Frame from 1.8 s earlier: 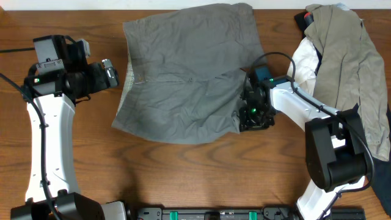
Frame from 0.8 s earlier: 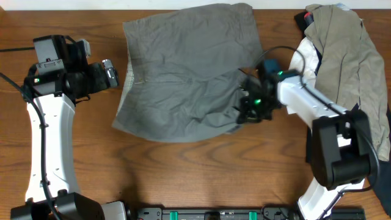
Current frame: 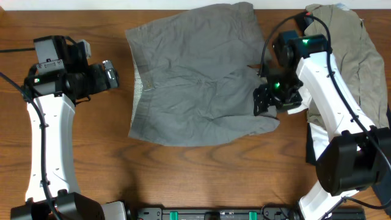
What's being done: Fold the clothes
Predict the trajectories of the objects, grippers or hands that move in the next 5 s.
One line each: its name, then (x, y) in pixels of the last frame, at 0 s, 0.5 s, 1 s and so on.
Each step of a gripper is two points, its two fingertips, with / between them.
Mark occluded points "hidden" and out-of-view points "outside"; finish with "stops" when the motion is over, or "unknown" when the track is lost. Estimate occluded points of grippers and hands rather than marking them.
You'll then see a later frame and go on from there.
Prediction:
grey shorts: (200, 78) (200, 78) (200, 78) (200, 78) (200, 78) (201, 79) (205, 81) stops
robot's left gripper: (89, 83)/(118, 74) (90, 83)/(119, 75) (90, 83)/(119, 75) (90, 83)/(119, 75) (90, 83)/(119, 75) (90, 83)/(119, 75) (90, 83)/(119, 75) (91, 89)/(121, 80) (125, 119)/(152, 115) (137, 134)/(152, 131) (138, 143)/(152, 140)
robot's right gripper: (255, 115)/(276, 113) (248, 147)/(265, 144) (249, 138)/(262, 136) (248, 129)/(258, 126) (247, 131)/(256, 129) (244, 129)/(253, 126) (258, 142)/(258, 142) (270, 112)/(283, 110) (268, 112)/(283, 110) stops

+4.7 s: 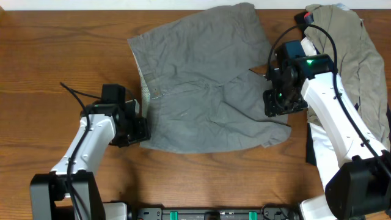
grey shorts: (207, 83) (207, 83) (207, 83) (208, 76) (208, 71) (208, 71) (208, 71) (209, 71) (206, 73) (200, 75) (195, 77)
robot's left gripper: (137, 139)/(152, 135) (139, 144)/(153, 141) (151, 137)/(152, 136) (138, 109)/(138, 108) (136, 98)/(136, 98) (136, 98)/(136, 98) (136, 99)/(136, 98) (136, 99)/(136, 98) (131, 101)/(131, 100) (116, 98)/(117, 97) (115, 88)/(116, 88)
robot's right gripper: (266, 112)/(280, 110) (266, 112)/(280, 110) (262, 113)/(274, 113) (252, 120)/(263, 122) (238, 145)/(246, 146) (242, 147)/(248, 147) (238, 142)/(247, 143) (245, 147)/(245, 147) (273, 143)/(273, 143) (290, 108)/(290, 108) (258, 132)/(266, 134)

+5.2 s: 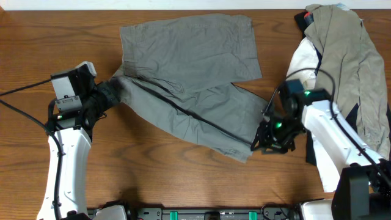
grey shorts: (193, 78) (193, 78) (193, 78) (193, 79) (194, 77) (197, 77) (201, 84) (206, 81) (201, 73) (195, 69) (189, 66)
robot's left gripper: (114, 89)/(115, 88) (114, 89)/(114, 89) (114, 89)/(114, 89) (114, 91)/(115, 91) (115, 92)/(115, 92) (114, 101)/(115, 101) (119, 123)/(119, 122) (112, 102)/(112, 102) (115, 65)/(115, 65) (118, 46)/(118, 46) (114, 50)/(114, 50)
robot's right gripper: (251, 149)/(261, 152) (237, 157)/(248, 159) (236, 152)/(249, 154) (233, 154)/(236, 154) (257, 140)/(257, 140) (273, 116)/(273, 116) (287, 108)/(287, 108) (290, 72)/(290, 72) (277, 49)/(277, 49) (261, 45)/(261, 45) (248, 36)/(248, 36)

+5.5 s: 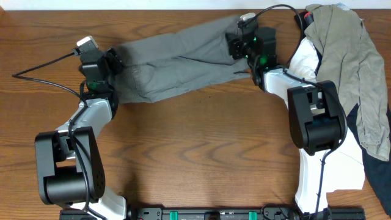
grey shorts: (183, 62) (182, 62) (181, 61) (181, 61) (199, 70) (210, 76) stops
robot's left gripper: (92, 61)/(114, 49) (99, 72)/(124, 60) (111, 83)/(138, 77) (123, 85)/(149, 81) (129, 81)/(157, 80) (130, 84)/(157, 82) (135, 95)/(148, 94) (131, 90)/(146, 88) (137, 92)/(148, 90) (143, 92)/(144, 92) (140, 92)/(141, 92)
robot's right gripper: (224, 36)/(243, 30) (230, 40)/(254, 34) (227, 56)/(227, 56) (225, 72)/(225, 72) (243, 92)/(243, 92) (260, 85)/(266, 86) (249, 76)/(263, 74) (249, 75)/(262, 73) (248, 56)/(250, 56) (240, 61)/(240, 61) (237, 72)/(237, 72)

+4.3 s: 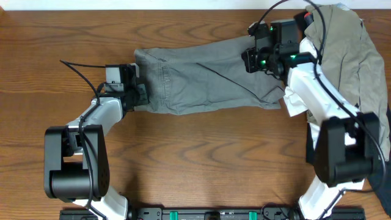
grey shorts: (210, 76) (210, 77) (208, 80) (206, 86) (206, 86) (206, 86) (206, 86) (205, 86) stops
robot's left gripper: (143, 92)/(145, 92) (141, 91)/(142, 91) (141, 105)/(142, 104) (134, 106)/(150, 104) (137, 109)/(150, 107) (136, 112)/(147, 110) (138, 112)/(148, 110) (143, 114)/(144, 114) (142, 122)/(142, 121) (137, 131)/(143, 130) (137, 134)/(142, 132)
robot's right gripper: (242, 56)/(243, 56) (238, 70)/(238, 70) (234, 71)/(234, 71) stops

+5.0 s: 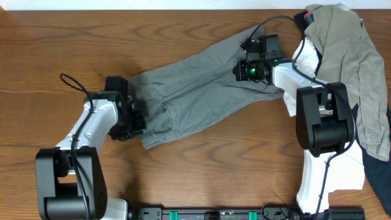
grey shorts: (203, 87) (205, 89) (205, 89) (206, 86) (198, 82) (193, 81) stops
robot's left gripper: (137, 134)/(142, 132) (131, 108)/(139, 106) (144, 105)/(147, 104) (149, 98)/(150, 98) (134, 79)/(134, 79) (110, 68)/(125, 66) (107, 76)/(128, 74) (98, 86)/(125, 80) (109, 101)/(130, 95) (113, 95)/(134, 90) (128, 88)/(130, 87)
robot's right gripper: (234, 72)/(234, 72) (232, 74)/(242, 73) (227, 65)/(233, 64) (227, 67)/(235, 65) (226, 65)/(238, 63) (230, 66)/(235, 64) (249, 71)/(249, 71) (246, 80)/(246, 80) stops

